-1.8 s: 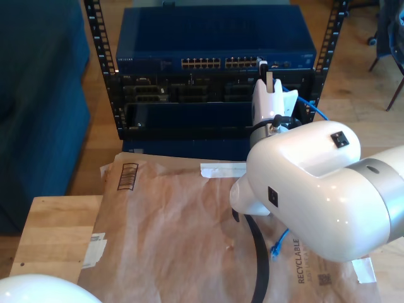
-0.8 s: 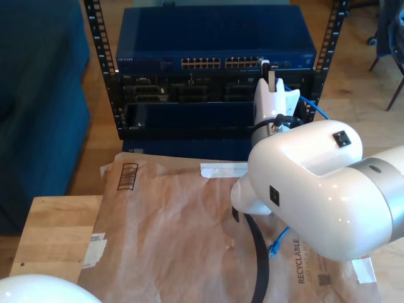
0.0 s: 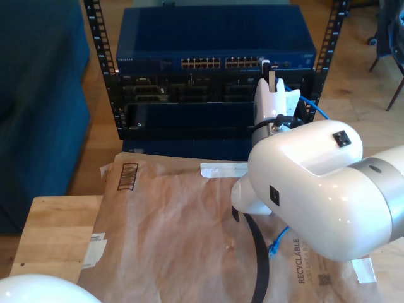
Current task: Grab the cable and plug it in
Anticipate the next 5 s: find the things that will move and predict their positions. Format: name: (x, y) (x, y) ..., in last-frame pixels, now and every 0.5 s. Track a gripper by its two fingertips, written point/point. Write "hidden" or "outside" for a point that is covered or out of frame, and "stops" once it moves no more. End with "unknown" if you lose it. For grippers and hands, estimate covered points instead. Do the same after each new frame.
blue ethernet cable: (331, 155) (331, 155) (332, 154) (332, 154) (332, 154) (332, 154) (333, 154) (333, 154) (335, 154) (338, 154) (340, 155)

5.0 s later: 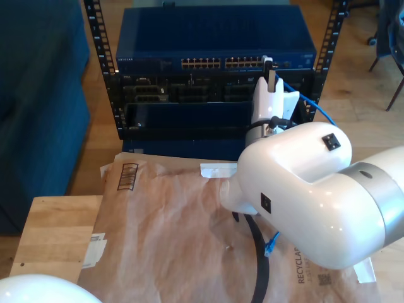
blue ethernet cable: (340, 155) (343, 154) (345, 154) (345, 154) (343, 154) (342, 154) (341, 155) (340, 155) (325, 169) (319, 174) (319, 174)
robot's right gripper: (267, 64)/(266, 68) (264, 65)/(263, 68) (263, 67)/(263, 71) (262, 66)/(262, 69) (263, 67)/(262, 71) (259, 64)/(258, 67) (254, 66)/(252, 77) (261, 69)/(260, 81) (284, 102)/(283, 128) (386, 114)/(387, 155) outside

